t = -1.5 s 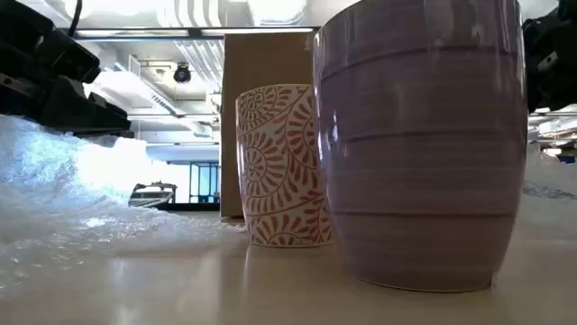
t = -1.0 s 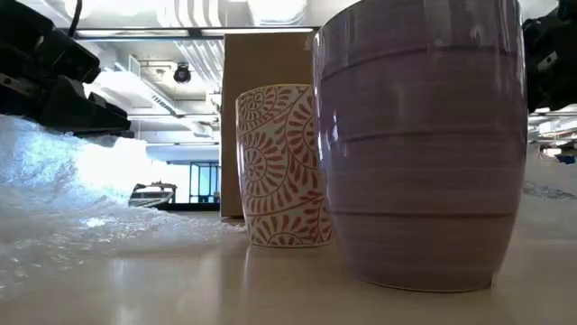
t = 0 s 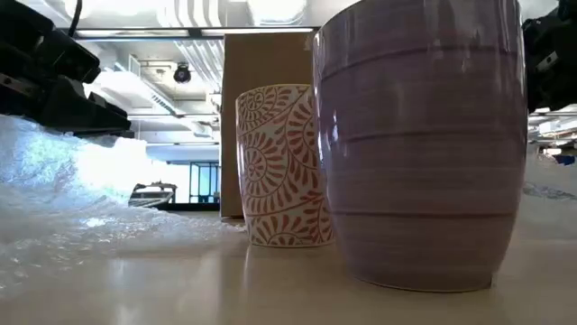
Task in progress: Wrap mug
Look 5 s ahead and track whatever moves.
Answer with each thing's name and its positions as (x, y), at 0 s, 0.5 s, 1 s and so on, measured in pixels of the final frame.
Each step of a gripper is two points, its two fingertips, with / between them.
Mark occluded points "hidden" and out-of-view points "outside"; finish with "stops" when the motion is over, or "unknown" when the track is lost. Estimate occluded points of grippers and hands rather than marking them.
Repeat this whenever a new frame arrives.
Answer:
bubble wrap sheet: (77, 230) (77, 230) (77, 230) (77, 230) (77, 230) (77, 230) (77, 230) (78, 226) (87, 220) (96, 213) (103, 207)
left gripper: (131, 122)/(134, 135) (131, 122)/(134, 135) (131, 122)/(134, 135) (135, 116)/(129, 105) (142, 37)/(123, 108) (144, 47)/(111, 88) (114, 67)/(95, 108) (42, 180)/(88, 150) (70, 166)/(103, 146) (98, 153)/(117, 141) (119, 140)/(126, 136)

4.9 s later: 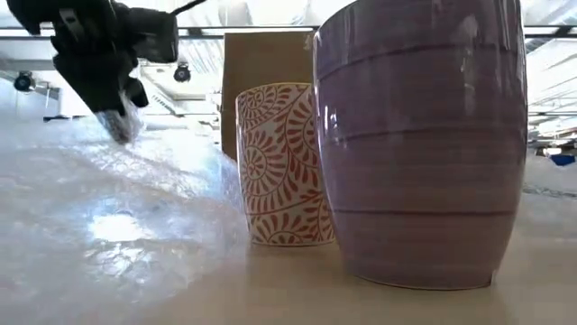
purple mug: (421, 140) (421, 140) (421, 140) (424, 139) (425, 139) (456, 137) (474, 136) (486, 136) (491, 136) stops
bubble wrap sheet: (104, 208) (100, 205) (96, 202) (95, 228) (120, 234) (166, 207) (182, 202) (191, 205) stops
left gripper: (121, 142)/(128, 138) (111, 131)/(119, 127) (101, 120)/(110, 116) (82, 109)/(104, 104) (79, 81)/(106, 66) (46, 81)/(60, 74) outside outside (81, 107)/(94, 119) outside outside
right gripper: outside outside (96, 153)/(122, 140) (100, 210)/(124, 206) (160, 228)/(176, 226) (270, 228)/(279, 226) (297, 204)/(305, 200) (301, 173)/(309, 167) (223, 171)/(230, 166) (248, 190)/(257, 187) (259, 203)/(270, 201)

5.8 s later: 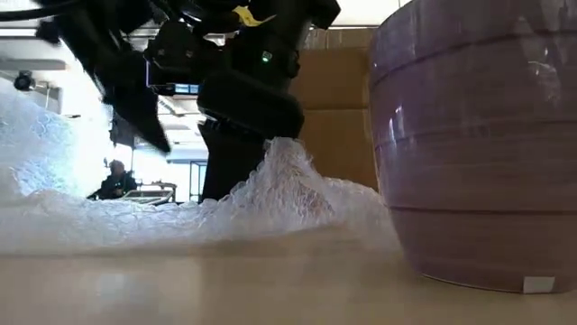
bubble wrap sheet: (194, 211) (186, 205) (181, 200) (182, 196) (184, 193) (189, 193) (194, 196) (194, 196) (194, 193) (192, 196) (188, 210)
left gripper: (164, 153)/(170, 150) outside outside outside outside outside (52, 182)/(59, 176) (51, 179)/(59, 172) (53, 175)/(61, 170) (56, 168)/(64, 162) (57, 153)/(67, 148)
right gripper: (202, 213)/(215, 211) (243, 217)/(256, 215) (275, 217)/(289, 215) (277, 201)/(290, 199) (279, 185)/(292, 183) (278, 149)/(287, 146) (311, 102)/(321, 98) (416, 96)/(440, 93) (410, 103)/(431, 102) (361, 90)/(372, 88) (237, 112)/(246, 110)

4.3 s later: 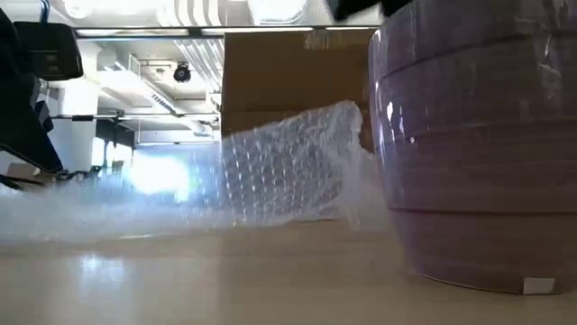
orange patterned mug: hidden hidden (167, 151) (142, 161) (122, 170) stops
bubble wrap sheet: (194, 190) (189, 204) (185, 219) (185, 223) (185, 226) (185, 226) (185, 221) (174, 200) (117, 160) (98, 149) (99, 152)
left gripper: (55, 173)/(63, 168) (56, 159)/(66, 153) (58, 144)/(68, 139) (57, 143)/(68, 138) (53, 143)/(64, 137) (40, 147)/(50, 141) (40, 145)/(50, 140) (46, 131)/(57, 124) (71, 68)/(83, 56) (78, 74)/(93, 65) (77, 97)/(92, 92)
right gripper: (410, 81)/(422, 79) (286, 103)/(297, 101) (162, 125)/(171, 123) (165, 91)/(176, 101) (204, 85)/(217, 101) (357, 178)/(373, 176) (382, 194)/(394, 191) (299, 137)/(306, 134) (180, 89)/(187, 93) (138, 93)/(148, 99) (167, 71)/(182, 79)

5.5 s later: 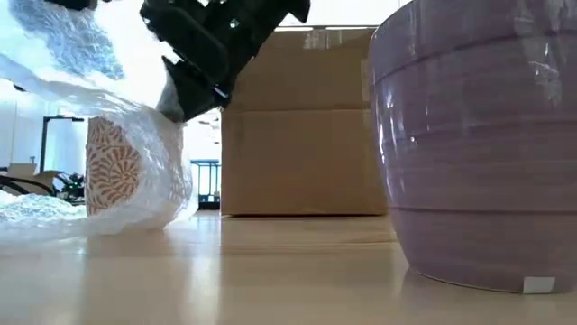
orange patterned mug: (132, 171) (130, 171) (129, 170) (128, 170) (137, 166) (151, 168) (151, 169) stops
bubble wrap sheet: (101, 144) (101, 143) (100, 143) (99, 144) (104, 146) (135, 152) (126, 153) (120, 155) stops
left gripper: (110, 81)/(124, 76) (115, 99)/(128, 94) (105, 86)/(118, 77) (94, 73)/(107, 61) (97, 105)/(122, 86) (97, 122)/(149, 101) (113, 108)/(144, 97) (111, 110)/(127, 103) (116, 108)/(130, 101) (120, 108)/(133, 101) (112, 99)/(130, 89)
right gripper: (157, 112)/(171, 123) (153, 110)/(168, 121) (150, 110)/(166, 121) (147, 110)/(165, 121) (151, 110)/(168, 121) (171, 107)/(189, 113) (170, 114)/(188, 122) (169, 102)/(186, 110) (182, 58)/(192, 63) (166, 100)/(184, 105) (178, 111)/(196, 123)

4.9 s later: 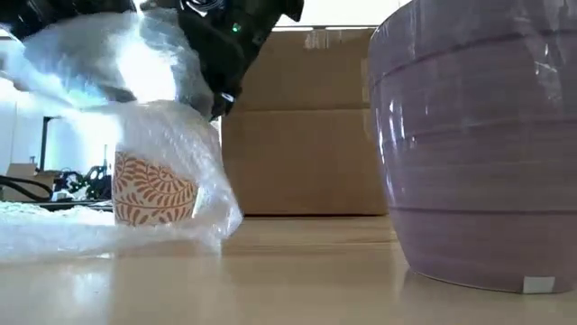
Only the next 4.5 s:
orange patterned mug: (155, 171) (157, 170) (160, 169) (161, 168) (164, 168) (170, 168) (174, 168) (178, 169) (182, 169) (191, 168)
bubble wrap sheet: (119, 153) (117, 159) (116, 172) (109, 175) (123, 169) (128, 172) stops
left gripper: (122, 107)/(136, 99) (86, 83)/(115, 68) (104, 109)/(124, 100) (91, 104)/(115, 96) (108, 93)/(128, 84) (108, 102)/(130, 94) (86, 107)/(109, 91) (61, 109)/(82, 83) (22, 142)/(71, 97) (2, 170)/(45, 130)
right gripper: (179, 112)/(197, 123) (173, 110)/(193, 122) (167, 108)/(189, 120) (163, 104)/(185, 113) (167, 106)/(192, 118) (171, 79)/(187, 84) (169, 87)/(187, 95) (166, 106)/(190, 118) (173, 111)/(197, 125) (190, 110)/(213, 124)

